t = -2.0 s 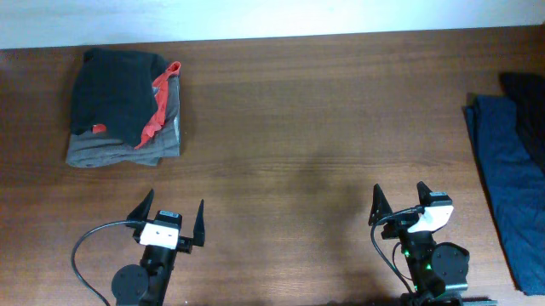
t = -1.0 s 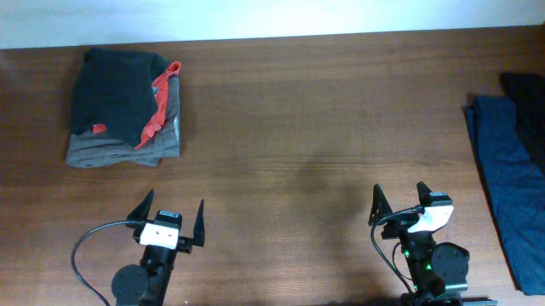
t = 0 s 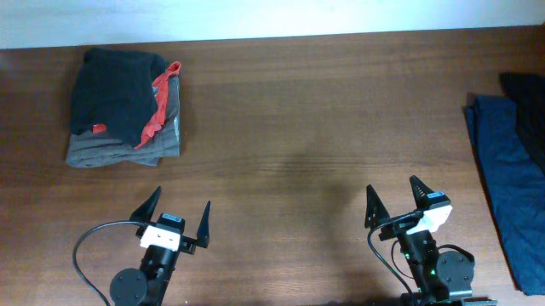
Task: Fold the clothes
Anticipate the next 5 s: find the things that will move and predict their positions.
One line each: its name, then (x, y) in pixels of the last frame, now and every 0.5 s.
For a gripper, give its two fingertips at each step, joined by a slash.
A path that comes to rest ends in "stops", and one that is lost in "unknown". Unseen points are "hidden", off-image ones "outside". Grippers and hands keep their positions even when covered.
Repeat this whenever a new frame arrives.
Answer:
black T-shirt with white logos: (531, 115) (531, 115) (531, 115) (531, 115) (531, 115) (512, 122) (464, 141) (416, 159) (369, 176) (355, 180) (355, 180)
navy blue garment: (514, 185) (514, 185) (514, 185) (514, 185) (514, 185) (512, 184) (507, 182) (502, 180) (497, 178) (497, 180) (497, 186)
robot's left gripper: (161, 187)/(207, 201) (144, 141)/(194, 151) (168, 122)/(209, 128) (171, 122)/(212, 128) (171, 123)/(212, 129) (178, 123)/(218, 130) (178, 123)/(217, 130) (120, 116)/(170, 119) (83, 125)/(141, 123) (138, 122)/(158, 123) (185, 123)/(199, 124)
robot's right gripper: (371, 186)/(412, 177) (381, 152)/(425, 155) (418, 108)/(458, 127) outside outside outside (500, 61)/(500, 61) (304, 99)/(305, 99) (205, 193)/(226, 174) (440, 113)/(441, 113) (463, 163)/(463, 163)

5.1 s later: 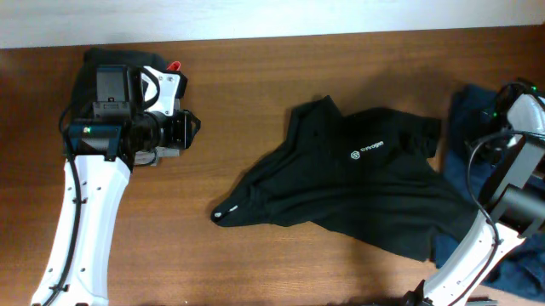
navy blue garment: (497, 187) (522, 225) (511, 200) (499, 174) (488, 149) (500, 155) stops
robot's left gripper: (185, 122)/(199, 124) (182, 122)/(201, 124) (183, 127)/(201, 129) (184, 127)/(203, 128) (183, 126)/(208, 129) (183, 126)/(209, 129) (191, 126)/(219, 131) (227, 169)/(244, 174) (253, 187)/(262, 191) (268, 215)/(268, 215) (280, 228)/(287, 231)
robot's right gripper: (477, 170)/(477, 170) (536, 186)/(536, 186) (537, 171)/(538, 171) (468, 110)/(468, 110) (457, 112)/(457, 112) (497, 133)/(497, 133) (486, 97)/(492, 104) (453, 47)/(466, 54) (438, 61)/(452, 68) (438, 62)/(452, 68) (441, 62)/(457, 69)

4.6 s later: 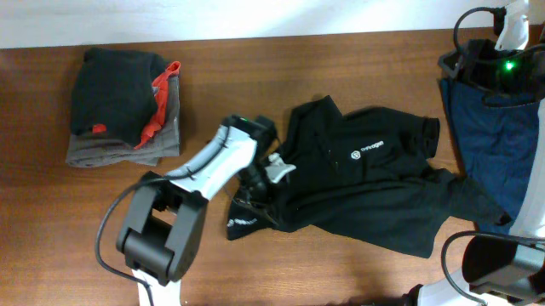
black T-shirt with white logos: (356, 180) (356, 181) (356, 181) (340, 182) (297, 185) (299, 185) (304, 184) (307, 184) (307, 184) (287, 174) (257, 157)
robot's left gripper: (280, 222)/(280, 222) (270, 215)/(285, 221) (242, 165)/(264, 173) (244, 175)/(244, 175) (178, 180)/(178, 180) (176, 146)/(197, 145) (204, 139)/(224, 140) (222, 127)/(241, 132) (288, 123)/(288, 123) (232, 110)/(232, 110) (204, 109)/(204, 109)
robot's right gripper: (439, 62)/(454, 68) (442, 62)/(457, 69) (442, 65)/(458, 71) (443, 65)/(459, 72) (413, 84)/(431, 91) (338, 120)/(355, 121) (359, 134)/(359, 134) (392, 131)/(410, 134) (401, 127)/(413, 130) (396, 137)/(414, 141) (368, 136)/(383, 141)

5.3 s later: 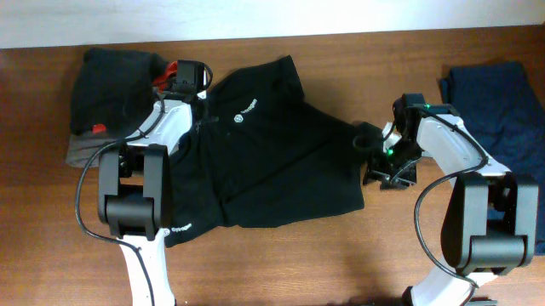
black T-shirt with white logos: (257, 157) (257, 157) (278, 163) (282, 166) (284, 167) stops
robot's left gripper: (206, 110)/(206, 110) (187, 81)/(204, 80) (168, 76)/(192, 75) (166, 133)/(189, 133) (171, 175)/(192, 174) (206, 241)/(222, 238) (196, 219)/(196, 219) (173, 215)/(173, 215) (172, 213)/(172, 213) (174, 212)/(174, 212) (176, 211)/(176, 211)
robot's right gripper: (364, 184)/(380, 189) (346, 200)/(357, 203) (402, 222)/(402, 222) (402, 221)/(405, 222) (390, 187)/(411, 197) (396, 185)/(418, 196) (395, 197)/(418, 209) (377, 222)/(399, 235) (353, 261)/(376, 276) (340, 260)/(363, 278) (335, 251)/(355, 272)

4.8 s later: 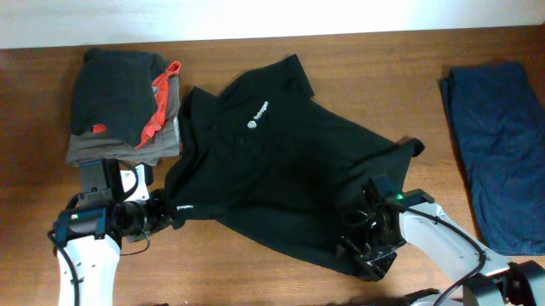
black T-shirt with white logos: (286, 170) (286, 170) (286, 170) (285, 142) (282, 169) (289, 157) (298, 143) (301, 143) (301, 142) (301, 142) (295, 148)
robot's left gripper: (176, 211)/(176, 211) (179, 209)/(179, 209) (181, 209)/(181, 209) (175, 185)/(175, 185) (119, 113)/(119, 113) (106, 89)/(106, 89) (221, 40)/(229, 42) (185, 37)/(215, 42) (182, 148)/(214, 149) (208, 212)/(228, 208) (208, 220)/(208, 220)
robot's right gripper: (336, 255)/(357, 275) (338, 260)/(353, 274) (351, 270)/(354, 271) (389, 201)/(389, 201) (511, 122)/(511, 122) (509, 122)/(511, 123) (416, 45)/(432, 51) (448, 61)/(487, 74) (441, 124)/(478, 145) (409, 159)/(439, 179) (412, 158)/(442, 178)

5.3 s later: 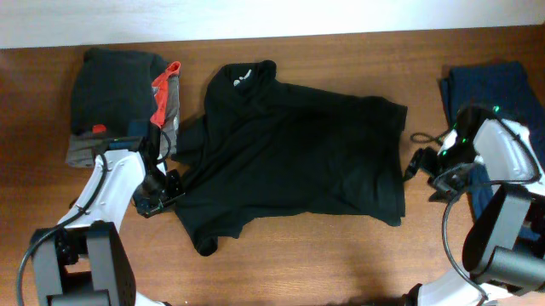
robot's right gripper: (403, 180)/(429, 198) (388, 166)/(399, 172) (383, 126)/(396, 136) (385, 123)/(395, 130) (418, 78)/(418, 78) (414, 71)/(428, 82) (415, 149)/(429, 162) (390, 187)/(400, 192) (428, 189)/(428, 189) (400, 182)/(411, 188) (400, 186)/(401, 186)

